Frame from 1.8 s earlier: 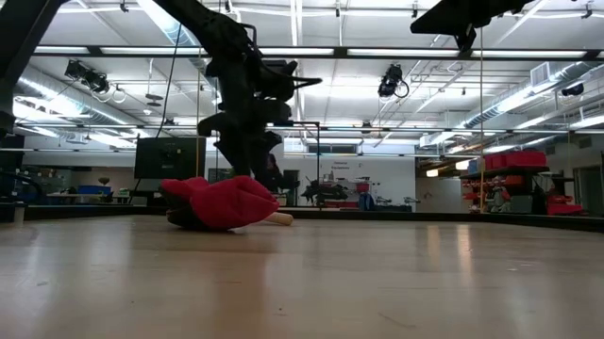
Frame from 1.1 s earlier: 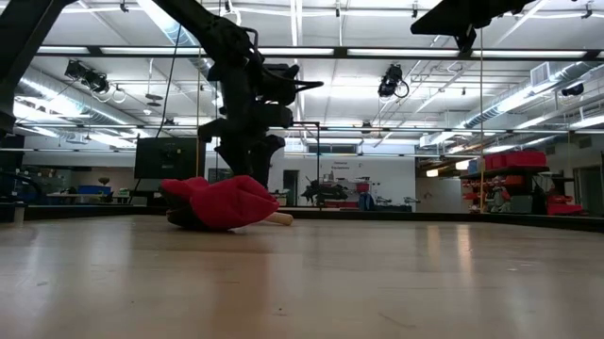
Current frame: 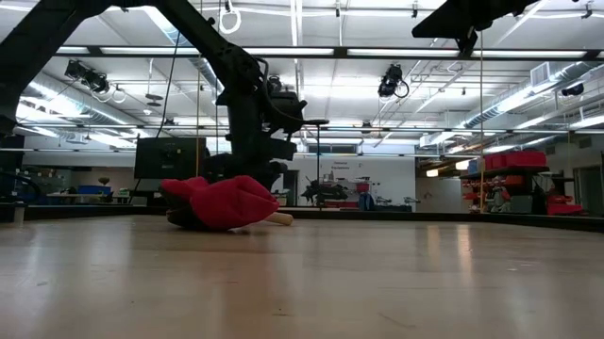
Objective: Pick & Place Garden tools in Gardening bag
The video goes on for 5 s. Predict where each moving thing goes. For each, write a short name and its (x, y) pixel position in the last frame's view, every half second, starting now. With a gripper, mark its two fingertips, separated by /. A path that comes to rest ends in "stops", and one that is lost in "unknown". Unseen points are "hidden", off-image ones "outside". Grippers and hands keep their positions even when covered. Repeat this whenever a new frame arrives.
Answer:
hand rake with wooden handle: (248, 218) (248, 218) (248, 218) (249, 218) (250, 218) (250, 218) (250, 218) (249, 217) hidden (248, 186) (258, 207)
robot's left gripper: (263, 213)/(248, 215) (258, 213)/(248, 215) (257, 214)/(249, 215) (256, 214)/(250, 214) (256, 214)/(251, 214) (255, 214)/(251, 214) (255, 214)/(251, 214) (254, 214)/(249, 214) (245, 199)/(240, 199) (247, 187)/(243, 187) (252, 169)/(251, 169)

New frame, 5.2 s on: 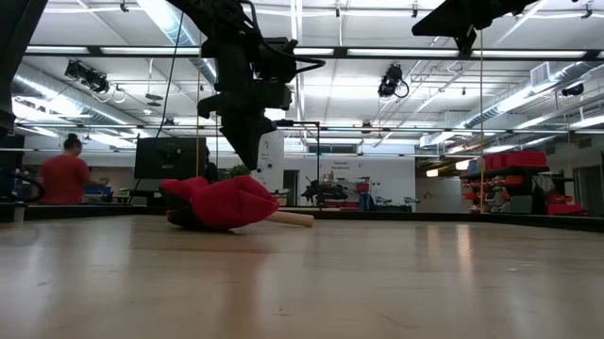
robot's left gripper: (252, 168)/(252, 168) (261, 167)/(257, 166) (275, 167)/(263, 166) (278, 178)/(267, 178) (282, 165)/(271, 163) (272, 202)/(260, 204) (272, 215)/(259, 217) (270, 221)/(257, 224) (267, 222)/(259, 224) (266, 222)/(261, 223) (268, 223)/(264, 223)

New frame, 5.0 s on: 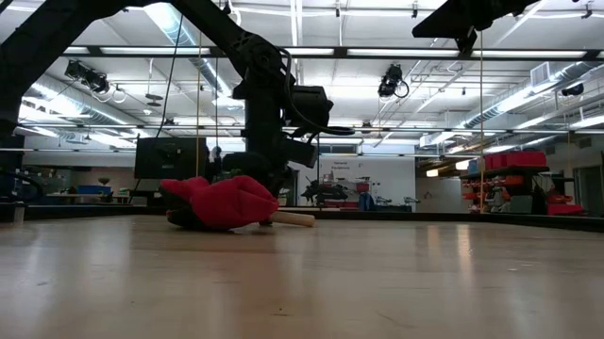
hand rake with wooden handle: (264, 218) (264, 218) (259, 194) (257, 147) (261, 89) (275, 36) (290, 7) hidden (331, 2) (337, 2) (346, 3)
robot's left gripper: (268, 223)/(264, 223) (267, 223)/(264, 223) (262, 200)/(259, 200) (261, 156)/(258, 155) (258, 97)/(256, 94) (279, 42)/(277, 37) (308, 1)/outside outside outside outside outside
robot's right gripper: (414, 34)/(414, 34) (414, 34)/(414, 34) (414, 34)/(414, 34) (414, 33)/(414, 33) (414, 33)/(414, 33) (413, 32)/(413, 32) (413, 30)/(413, 30) (408, 16)/(408, 16) outside outside outside

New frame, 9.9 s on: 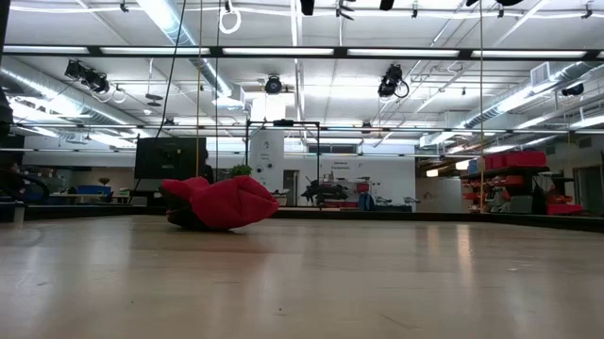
hand rake with wooden handle: (347, 1) (346, 2) (346, 2) (346, 2) (346, 2) (348, 2) (361, 1) (382, 0) (397, 1) (408, 1) (411, 0)

